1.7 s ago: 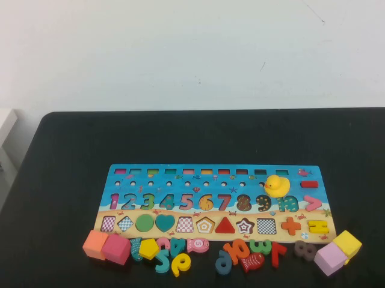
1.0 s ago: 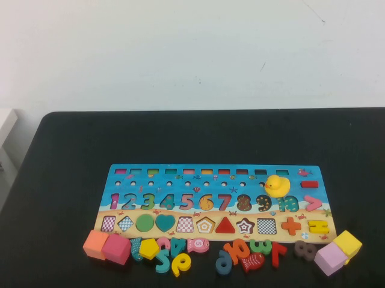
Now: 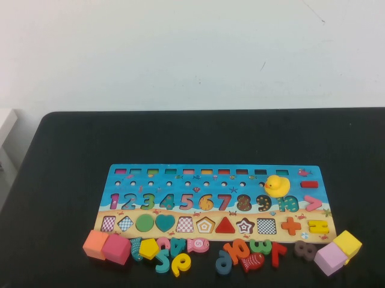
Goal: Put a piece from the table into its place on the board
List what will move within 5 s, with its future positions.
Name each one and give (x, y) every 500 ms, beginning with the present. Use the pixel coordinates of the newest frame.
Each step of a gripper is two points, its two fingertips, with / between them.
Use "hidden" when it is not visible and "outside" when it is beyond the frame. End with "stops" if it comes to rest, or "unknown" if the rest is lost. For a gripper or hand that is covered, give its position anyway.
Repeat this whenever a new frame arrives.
robot's left gripper: outside outside (77, 215)/(77, 215) (130, 221)/(130, 221) (138, 230)/(158, 244) (143, 241)/(166, 251) (140, 247)/(163, 256) (143, 248)/(158, 254) (174, 219)/(188, 229) (197, 219)/(205, 233) (205, 214)/(212, 228)

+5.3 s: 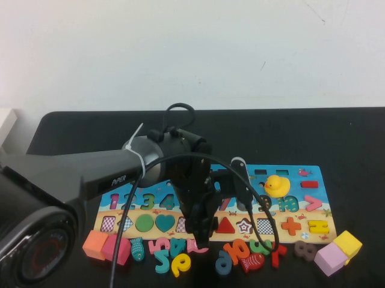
robot's left gripper: (205, 221)/(208, 236) (209, 216)/(211, 231) (206, 220)/(206, 235) (209, 217)/(210, 232) (209, 217)/(211, 233) (202, 222)/(207, 236) (205, 223)/(210, 237) (206, 222)/(212, 237) (206, 212)/(213, 228) (210, 209)/(211, 210) (209, 218)/(209, 218)

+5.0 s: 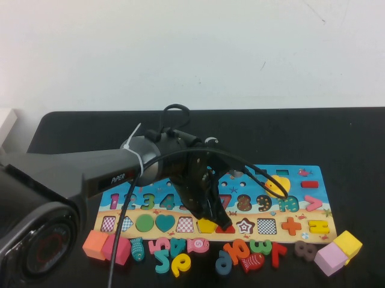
robot's left gripper: (209, 218)/(209, 218) (207, 219)/(207, 219) (221, 210)/(221, 210) (222, 220)/(223, 220) (215, 218)/(215, 218) (201, 167)/(201, 167) (136, 211)/(137, 212) (97, 260)/(97, 260) (35, 279)/(35, 279) outside outside

